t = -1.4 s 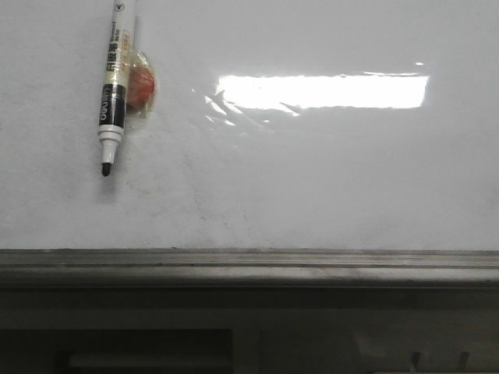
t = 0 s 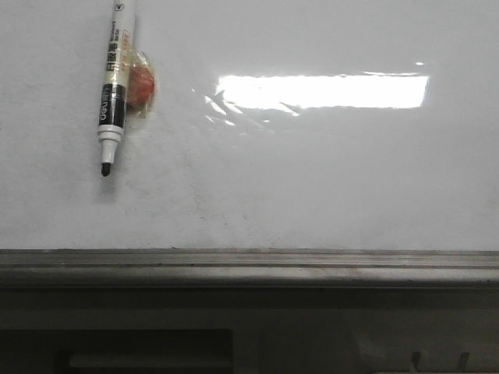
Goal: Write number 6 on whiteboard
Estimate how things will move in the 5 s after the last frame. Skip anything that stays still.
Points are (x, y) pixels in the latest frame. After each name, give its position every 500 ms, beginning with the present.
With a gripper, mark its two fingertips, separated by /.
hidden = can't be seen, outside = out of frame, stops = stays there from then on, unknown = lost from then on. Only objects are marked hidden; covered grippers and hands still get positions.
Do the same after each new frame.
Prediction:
whiteboard marker with taped red magnet: (120, 84) (120, 84) (120, 84) (120, 84) (122, 84) (116, 89) (166, 103) (200, 109) (231, 111) (254, 80) (281, 46)
left gripper: outside outside outside outside (160, 94)/(108, 122) (133, 116)/(109, 123) (159, 161)/(134, 151) (189, 168)/(164, 157) (216, 172)/(191, 160) outside outside

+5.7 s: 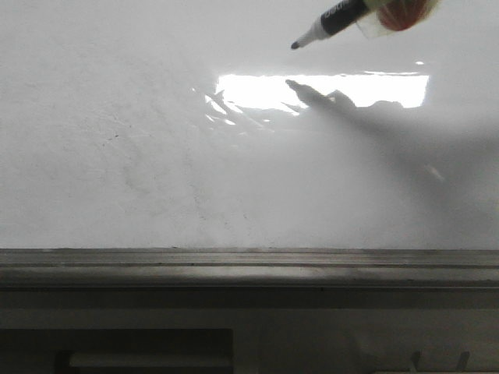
whiteboard marker with taped red magnet: (382, 5) (341, 89) (391, 79) (329, 71) (306, 65) (285, 57) (243, 46) (137, 21) (81, 50) (100, 72) (99, 74)
left gripper: outside outside outside outside outside (260, 89)/(237, 95) (234, 101)/(206, 89) (152, 53)/(120, 55) (100, 87)/(73, 94) (118, 113)/(90, 117) (119, 97)/(78, 106)
right gripper: outside (371, 58)/(392, 69) (430, 39)/(451, 51) (369, 26)/(390, 38) (352, 9)/(373, 22) (334, 0)/(352, 11) (334, 0)/(352, 10) outside outside outside outside

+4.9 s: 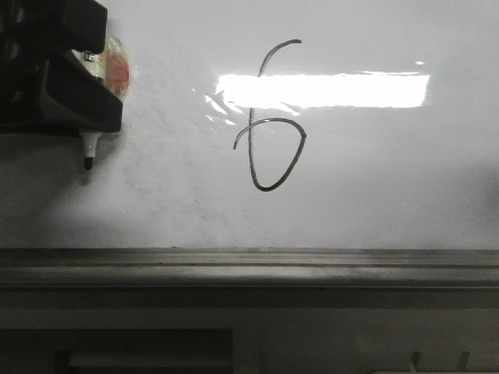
left gripper: (120, 116)/(92, 119) (116, 22)/(24, 51) outside outside outside outside outside outside outside outside outside

